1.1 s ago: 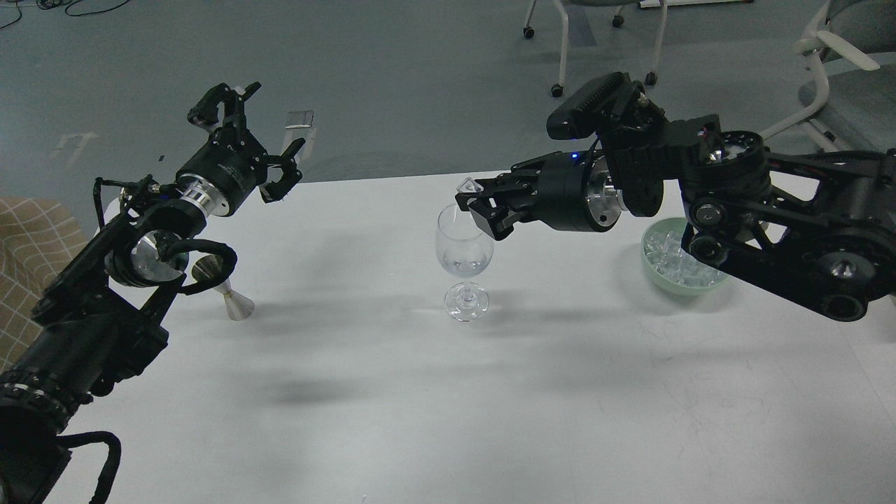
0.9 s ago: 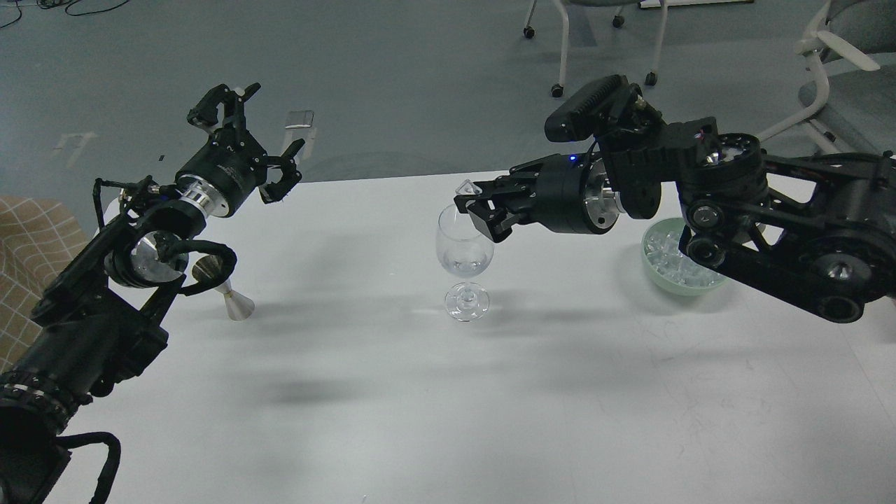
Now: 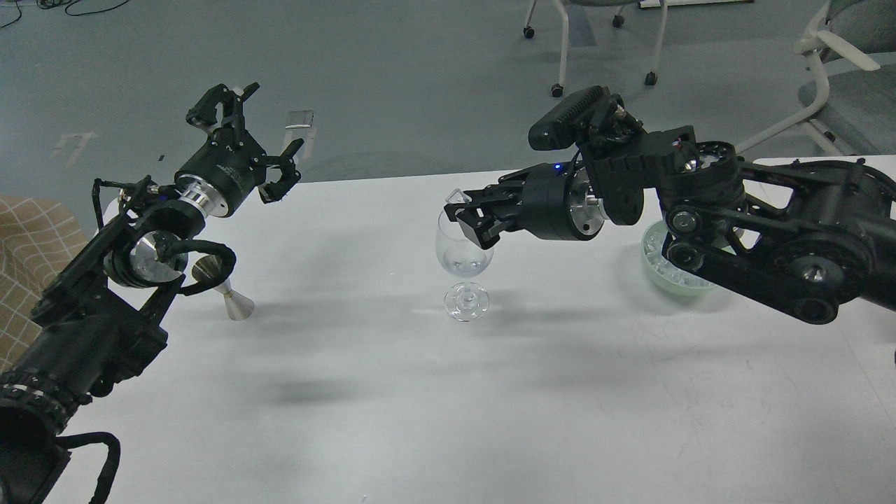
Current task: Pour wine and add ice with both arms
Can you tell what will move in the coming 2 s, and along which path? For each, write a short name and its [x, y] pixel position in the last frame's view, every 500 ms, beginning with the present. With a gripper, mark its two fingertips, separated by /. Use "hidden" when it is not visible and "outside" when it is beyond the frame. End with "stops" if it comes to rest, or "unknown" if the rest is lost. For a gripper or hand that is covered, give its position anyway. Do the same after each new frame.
clear ice cube: [456, 200] [460, 223] [464, 255] stops
robot's left gripper: [254, 87]/[297, 137] [252, 86]/[295, 136] [251, 86]/[293, 136] [249, 83]/[291, 134] [239, 74]/[284, 124]
robot's right gripper: [452, 217]/[464, 208] [447, 218]/[467, 201] [439, 189]/[487, 156] outside outside

